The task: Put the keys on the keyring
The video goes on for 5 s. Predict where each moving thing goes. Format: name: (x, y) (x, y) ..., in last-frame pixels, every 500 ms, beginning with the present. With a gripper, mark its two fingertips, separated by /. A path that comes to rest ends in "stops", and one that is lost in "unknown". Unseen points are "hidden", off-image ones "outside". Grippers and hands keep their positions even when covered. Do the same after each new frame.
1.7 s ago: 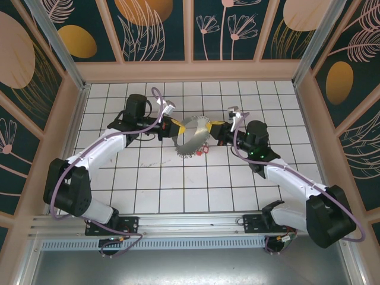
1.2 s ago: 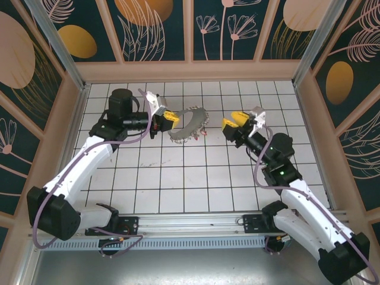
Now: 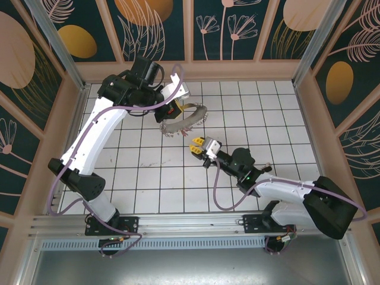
robot's right gripper: (190, 144)/(192, 140) (189, 142)/(192, 138) (188, 142)/(191, 139) (188, 140)/(190, 137) (184, 137)/(186, 135) (185, 135)/(187, 133) (185, 135)/(188, 132) (187, 133)/(188, 132) stops

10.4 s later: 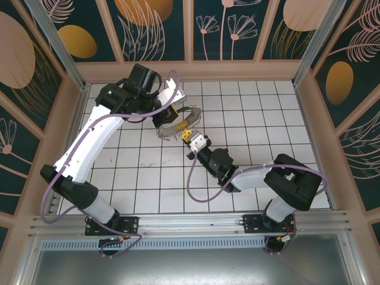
large metal keyring plate: (179, 122) (181, 131) (183, 140) (184, 146) (185, 149) (185, 147) (184, 144) (184, 140) (184, 136) stops
key with red tag: (176, 138) (181, 148) (187, 158) (193, 164) (198, 162) (199, 158) (199, 154) (198, 150) (197, 149) (196, 151) (195, 155)
key with red open-frame tag: (183, 133) (189, 142) (195, 150) (199, 156) (200, 156) (200, 152) (200, 148) (200, 144) (199, 143) (200, 144) (201, 147)
robot's left gripper: (177, 115)/(177, 116) (181, 119)/(182, 120) (183, 130)/(185, 131) (183, 134)/(184, 135) (175, 136)/(179, 138) (163, 127)/(170, 132) (172, 145)/(181, 157) (162, 135)/(171, 132) (173, 136)/(176, 132) (177, 125)/(177, 125) (178, 128)/(178, 128)
robot's right gripper: (184, 131)/(185, 131) (192, 140)/(192, 140) (197, 145)/(197, 145) (200, 150)/(200, 150) (200, 149)/(200, 149) (197, 147)/(197, 147) (194, 141)/(194, 141) (198, 138)/(198, 138) (198, 134)/(198, 134) (200, 139)/(200, 139) (200, 143)/(200, 143)

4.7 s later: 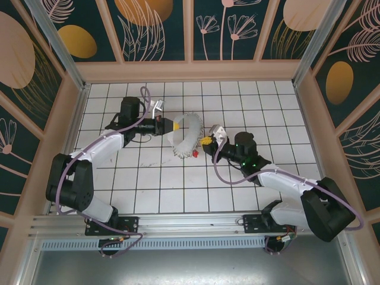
large metal keyring plate: (185, 135) (186, 136) (185, 132) (185, 136) (186, 143) (189, 158) (184, 163) (179, 168) (181, 163) (183, 164) (178, 162)
key with red tag: (195, 153) (196, 156) (197, 149) (197, 147) (198, 150) (199, 162) (195, 167) (192, 173) (194, 165) (196, 164) (191, 169)
key with red open-frame tag: (201, 146) (201, 148) (201, 145) (200, 142) (199, 143) (199, 156) (196, 163) (194, 169) (194, 161) (195, 160) (192, 163)
robot's left gripper: (177, 127)/(177, 127) (178, 128)/(178, 128) (177, 125)/(177, 125) (175, 126)/(178, 123) (166, 122)/(170, 123) (183, 147)/(184, 154) (183, 154)/(184, 158) (180, 155)/(182, 159) (178, 140)/(180, 147) (181, 146)/(182, 153) (169, 146)/(174, 151)
robot's right gripper: (201, 141)/(201, 141) (200, 142)/(201, 142) (200, 138)/(200, 138) (199, 132)/(200, 131) (197, 136)/(197, 136) (194, 149)/(194, 149) (193, 159)/(193, 158) (190, 165)/(190, 164) (189, 153)/(189, 153) (190, 153)/(190, 153) (189, 157)/(189, 157)

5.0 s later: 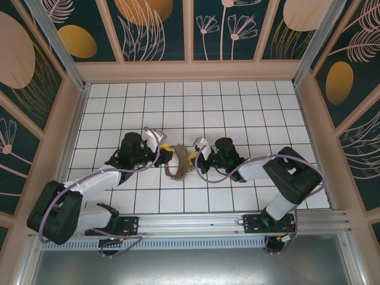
large metal keyring plate: (178, 162) (182, 149) (183, 142) (183, 135) (182, 128) (182, 121) (172, 121) (176, 125) stops
key with red tag: (191, 169) (194, 156) (194, 150) (193, 145) (192, 141) (190, 141) (169, 142) (173, 143) stops
key with red open-frame tag: (192, 163) (194, 149) (195, 145) (196, 139) (196, 135) (197, 135) (175, 134) (180, 137) stops
robot's left gripper: (169, 145)/(174, 151) (163, 151)/(170, 149) (171, 142)/(175, 138) (175, 134)/(177, 130) (175, 126)/(175, 125) (177, 114)/(177, 114) (169, 114)/(169, 114) (176, 118)/(176, 119) stops
robot's right gripper: (189, 157)/(189, 157) (190, 143)/(190, 143) (194, 135)/(194, 135) (194, 130)/(194, 130) (197, 124)/(197, 124) (198, 132)/(199, 131) (196, 147)/(199, 142) (183, 151)/(184, 148) (180, 144)/(182, 141) (182, 141)/(183, 139) (180, 138)/(181, 136)

